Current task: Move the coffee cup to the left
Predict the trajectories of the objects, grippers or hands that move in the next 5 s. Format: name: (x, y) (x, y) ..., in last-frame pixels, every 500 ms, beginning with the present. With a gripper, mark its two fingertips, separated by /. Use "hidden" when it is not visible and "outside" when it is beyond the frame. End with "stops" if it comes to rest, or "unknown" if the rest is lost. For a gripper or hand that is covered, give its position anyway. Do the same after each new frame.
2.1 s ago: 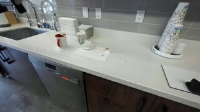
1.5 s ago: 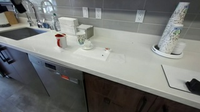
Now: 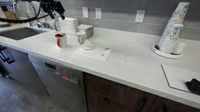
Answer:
patterned paper coffee cup: (81, 38) (81, 38) (81, 38) (81, 38) (81, 38) (81, 38) (81, 38) (81, 38) (79, 34) (73, 26) (64, 18)
gripper: (64, 19)/(54, 19) (72, 21)/(64, 21) (72, 23)/(64, 22) (74, 24)/(67, 23) (77, 29)/(71, 27) (81, 31)/(76, 30) (81, 33)/(78, 32) (80, 34)/(80, 34) (79, 31)/(78, 31) (73, 21)/(73, 21) (62, 12)/(62, 13)

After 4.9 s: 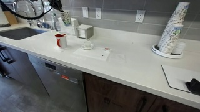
patterned paper coffee cup: (66, 18) (55, 16) (50, 15) (49, 15) (41, 17) (40, 24) (44, 29) (46, 34) (48, 37) stops
gripper: (64, 13)/(64, 13) (51, 11)/(51, 11) (47, 10)/(46, 10) (46, 10)/(46, 10) (35, 11)/(35, 11) (36, 20)/(36, 20) (40, 26)/(40, 26) (43, 30)/(42, 30) (45, 33)/(45, 33) (45, 34)/(45, 34) (45, 35)/(44, 35)

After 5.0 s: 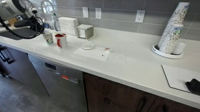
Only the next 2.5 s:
gripper: (45, 35)/(44, 35) (45, 30)/(39, 31) (44, 23)/(34, 23) (45, 16)/(34, 17) (47, 13)/(36, 13) (49, 7)/(38, 9)

